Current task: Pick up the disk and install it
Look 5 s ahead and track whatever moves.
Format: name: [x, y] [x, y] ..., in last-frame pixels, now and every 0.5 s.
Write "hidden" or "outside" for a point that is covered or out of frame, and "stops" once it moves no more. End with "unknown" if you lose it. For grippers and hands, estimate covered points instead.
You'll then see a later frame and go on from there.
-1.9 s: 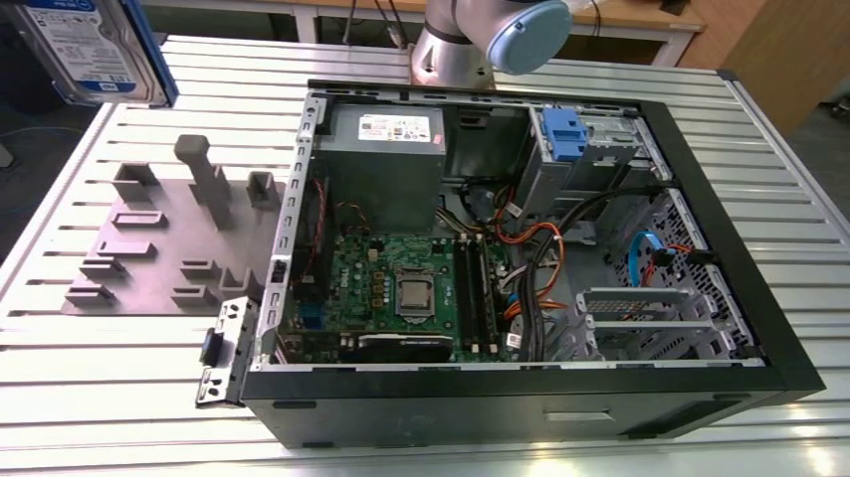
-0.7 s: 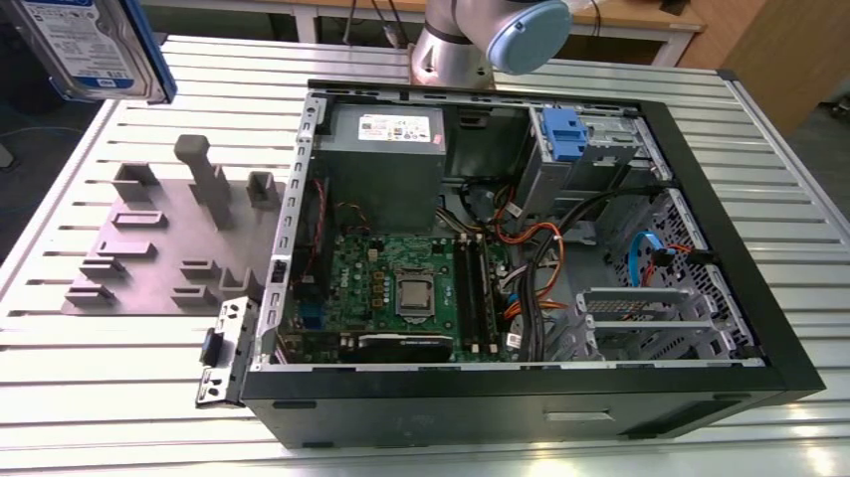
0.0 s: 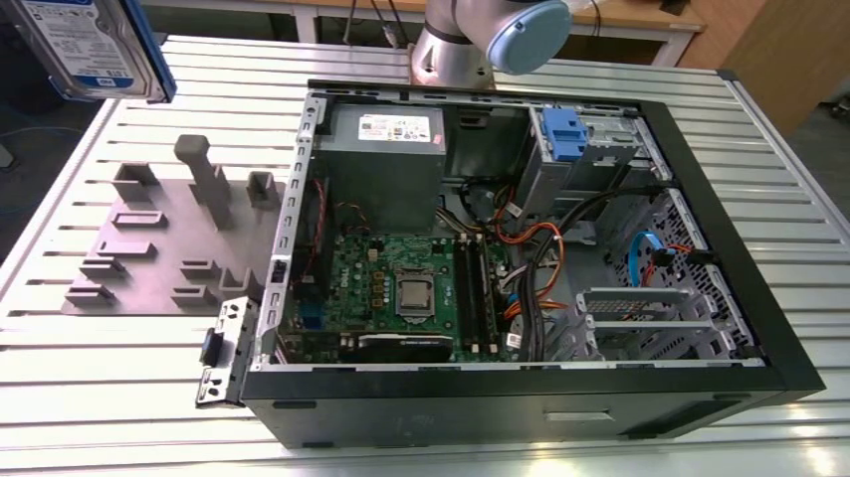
hard disk in blue caddy: [86, 42] [86, 42] [85, 40] [83, 37] [82, 33] [81, 30] [80, 29] [80, 29] [77, 25] stops

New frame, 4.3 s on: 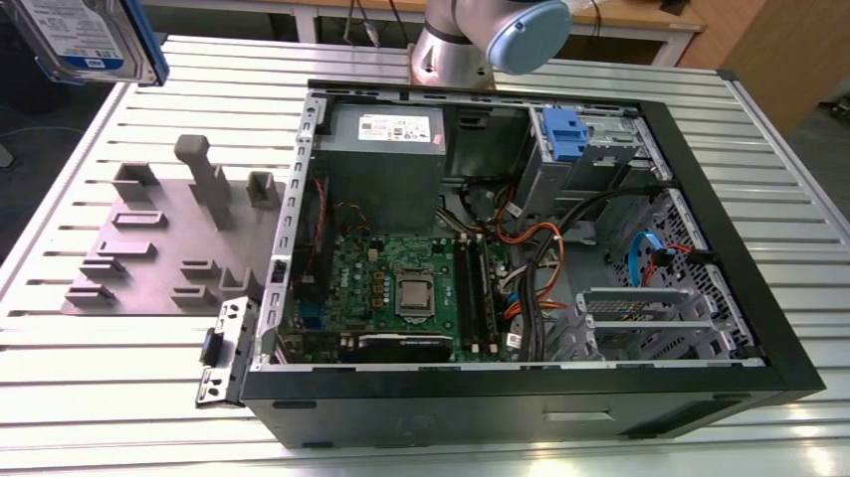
hard disk in blue caddy: [76, 23] [74, 20] [73, 18] [71, 16] [70, 14] [69, 12] [68, 11] [66, 9] [64, 5] stops

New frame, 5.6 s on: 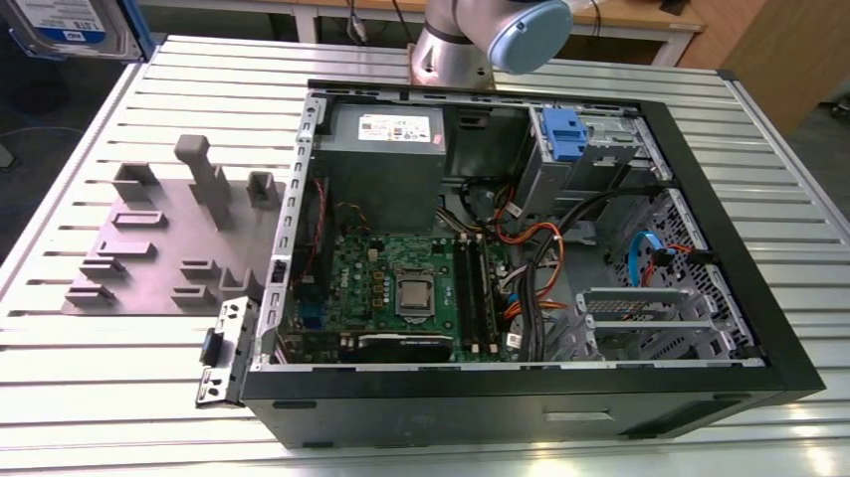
hard disk in blue caddy: [57, 1] [63, 4] [70, 7] [76, 9] [85, 10] [83, 14] [82, 17] [86, 19] [90, 23] [93, 26] [93, 31]

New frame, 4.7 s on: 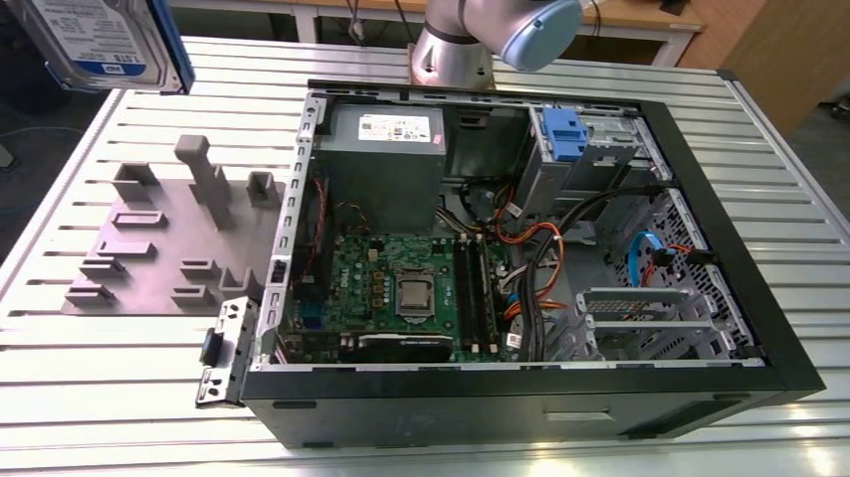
hard disk in blue caddy: [94, 28] [92, 33] [104, 36] [117, 39] [123, 39] [130, 40] [137, 41] [141, 41] [141, 42] [143, 43] [157, 43]

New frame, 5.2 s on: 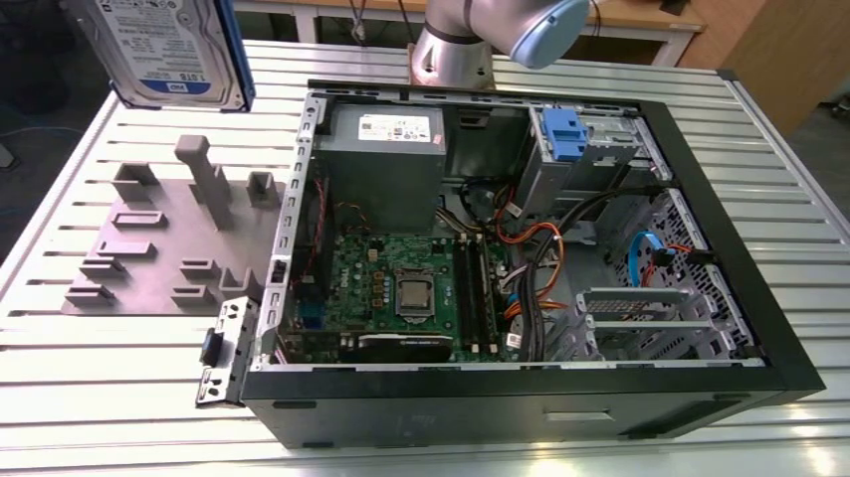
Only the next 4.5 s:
hard disk in blue caddy: [162, 44] [170, 44] [174, 44] [175, 44] [175, 44] [175, 45] [174, 46] [181, 48] [193, 49] [195, 55]

